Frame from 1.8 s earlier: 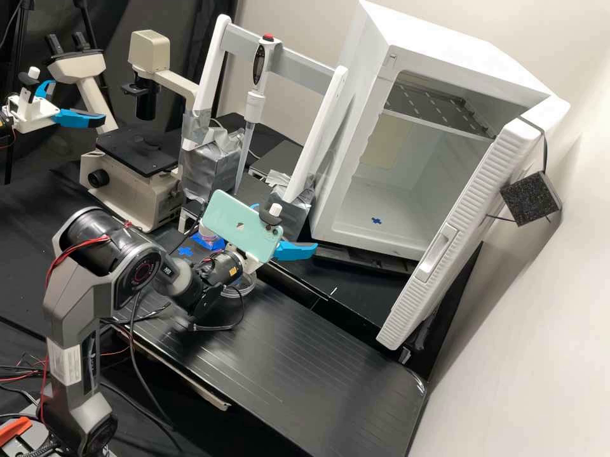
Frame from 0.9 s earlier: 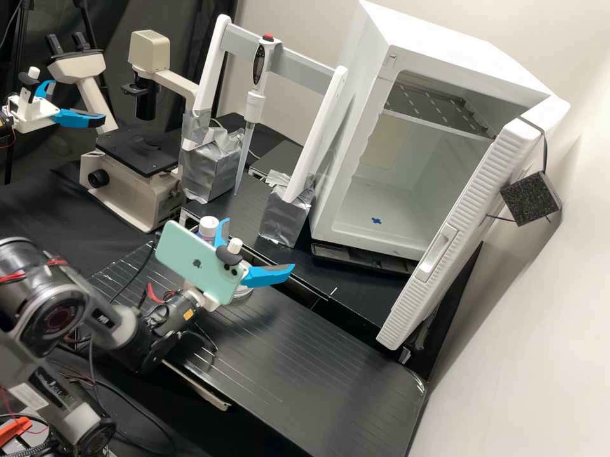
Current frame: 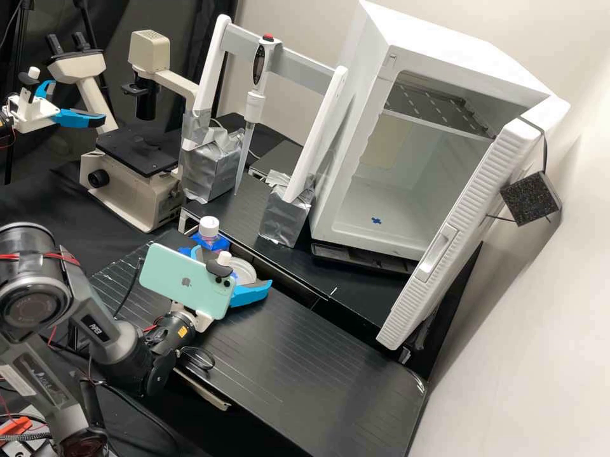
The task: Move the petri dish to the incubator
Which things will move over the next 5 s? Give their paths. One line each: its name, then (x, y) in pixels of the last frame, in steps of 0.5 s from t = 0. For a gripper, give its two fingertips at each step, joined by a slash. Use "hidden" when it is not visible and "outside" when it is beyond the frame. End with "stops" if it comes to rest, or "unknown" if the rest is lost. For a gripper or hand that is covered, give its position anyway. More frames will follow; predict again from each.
clear petri dish: (234, 278) (234, 278) (237, 278) (240, 277) (240, 277) (240, 277) (241, 277) (243, 279) (255, 288) (274, 301) (315, 280)
robot's right gripper: (268, 286)/(197, 251) (269, 289)/(198, 255) (279, 290)/(211, 254) (278, 290)/(210, 255) (273, 289)/(203, 256) (271, 284)/(212, 255) (273, 284)/(214, 255) (273, 285)/(216, 255) (292, 309)/(239, 268) (304, 323)/(256, 274) (335, 311)/(292, 257)

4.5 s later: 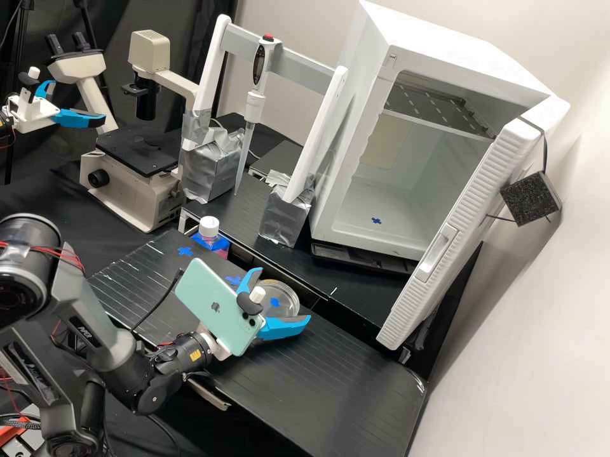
clear petri dish: (274, 301) (315, 280) (356, 259) (388, 243) hidden hidden hidden hidden hidden (373, 219) (373, 219)
robot's right gripper: (304, 323)/(256, 274) (335, 311)/(292, 257) (388, 270)/(344, 220) (415, 254)/(371, 210) (419, 247)/(375, 209) (414, 234)/(367, 201) (411, 233)/(364, 201) (407, 229)/(360, 198) (406, 233)/(350, 196) (403, 233)/(347, 198) (402, 250)/(344, 211)

